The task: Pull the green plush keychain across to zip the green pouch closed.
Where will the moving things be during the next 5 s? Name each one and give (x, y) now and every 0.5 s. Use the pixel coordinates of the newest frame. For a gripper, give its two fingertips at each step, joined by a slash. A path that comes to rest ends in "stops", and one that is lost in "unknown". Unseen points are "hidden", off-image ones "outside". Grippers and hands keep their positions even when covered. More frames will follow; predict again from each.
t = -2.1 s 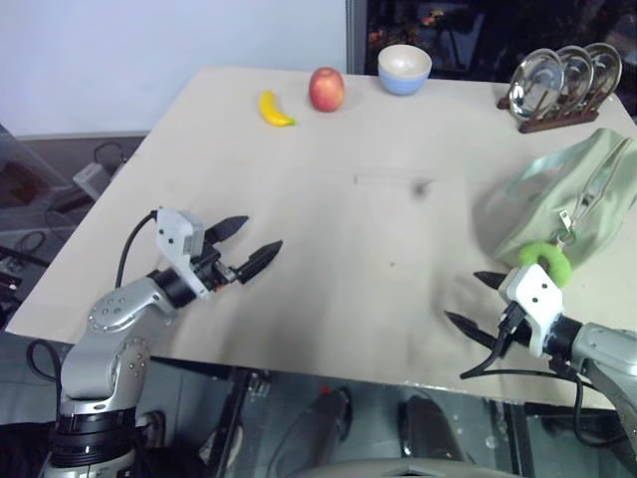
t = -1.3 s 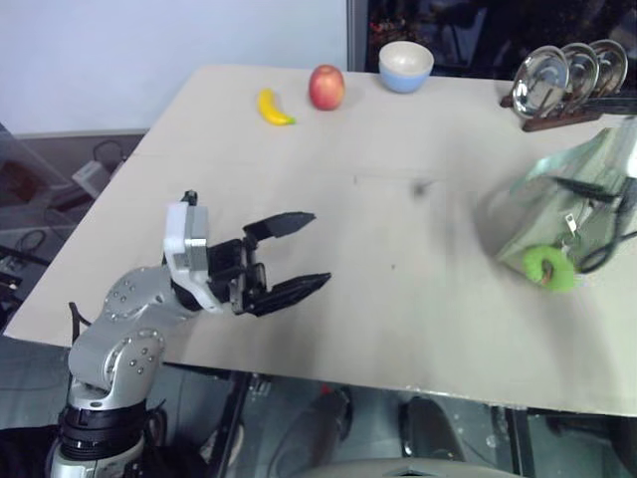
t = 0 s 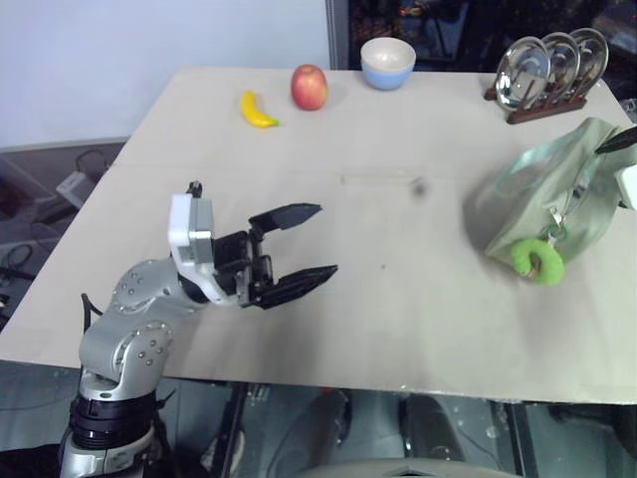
green zippered pouch: (563, 190) (563, 190) (563, 190) (561, 189) (561, 190) (561, 190) (558, 188) (510, 165) (390, 174) (375, 182) (374, 183)
green plush keychain: (538, 259) (538, 259) (537, 258) (534, 257) (535, 259) (535, 259) (532, 258) (462, 195) (327, 208) (307, 217) (304, 214)
left gripper: (322, 207)/(338, 267) (322, 206)/(338, 266) (325, 209)/(340, 267) (326, 209)/(341, 267) (326, 209)/(342, 266) (325, 211)/(341, 268) (324, 211)/(340, 267) (317, 204)/(340, 255) (275, 200)/(310, 231) (266, 207)/(303, 236) (257, 215)/(293, 247)
right gripper: (594, 151)/(618, 204) (606, 137)/(622, 196) (615, 136)/(620, 191) (622, 131)/(622, 168) (619, 143)/(620, 154) outside (599, 163)/(604, 170) (545, 129)/(546, 140) (388, 162)/(388, 170) (371, 172)/(371, 180) (385, 167)/(385, 176)

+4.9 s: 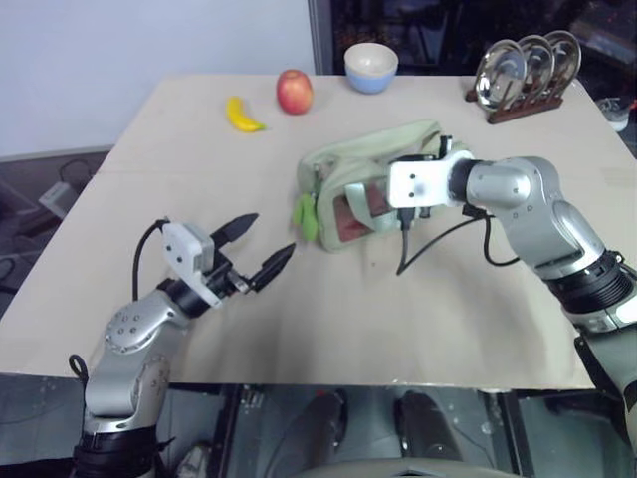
green zippered pouch: (376, 184) (364, 179) (342, 165) (338, 171) (334, 176) (331, 178) (327, 179) (323, 181) stops
green plush keychain: (306, 215) (296, 207) (260, 175) (259, 186) (259, 196) (266, 179) (276, 158) (287, 137) stops
left gripper: (259, 214)/(296, 243) (249, 221)/(285, 261) (242, 212)/(278, 251) (232, 202)/(272, 236) (223, 191)/(266, 220) (239, 169)/(272, 199) (258, 145)/(283, 179) (276, 121)/(294, 158) (241, 203)/(266, 218) (251, 204)/(262, 205) (250, 205)/(261, 206)
right gripper: (388, 167)/(388, 176) (374, 164)/(373, 173) (338, 154)/(336, 162) (334, 160)/(332, 168) (329, 165)/(327, 173) (325, 166)/(323, 174) (320, 167)/(319, 175) (316, 168)/(314, 176) (316, 168)/(314, 176) (317, 167)/(315, 176) (334, 139)/(322, 183)

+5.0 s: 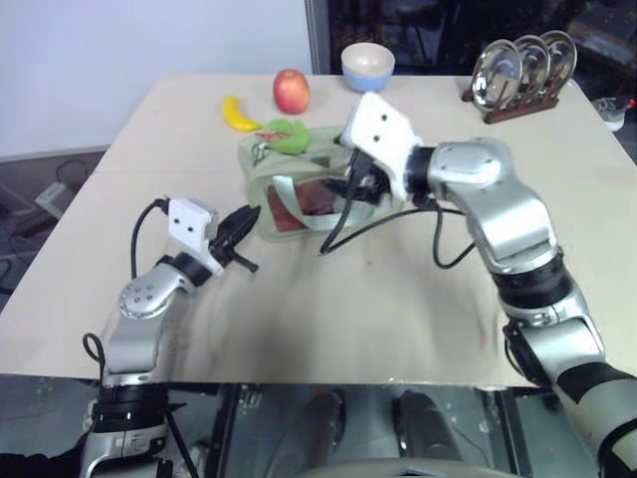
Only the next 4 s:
green zippered pouch: (321, 180) (320, 180) (317, 181) (307, 178) (294, 174) (290, 179) (287, 187) (289, 184) (291, 182)
green plush keychain: (285, 136) (280, 135) (280, 135) (319, 116) (370, 92) (394, 135) (394, 177) (379, 180) (379, 186)
left gripper: (250, 205)/(261, 206) (248, 204)/(259, 205) (248, 207)/(259, 208) (237, 209)/(248, 209) (224, 209)/(234, 208) (217, 211)/(227, 210) (211, 212)/(223, 211) (208, 202)/(236, 205) (207, 198)/(245, 207)
right gripper: (334, 139)/(322, 183) (297, 124)/(280, 162) (282, 138)/(280, 152) (322, 119)/(319, 129) (372, 94)/(368, 100) (397, 139)/(393, 144) (404, 182)/(397, 189) (411, 174)/(391, 194) (419, 165)/(390, 197)

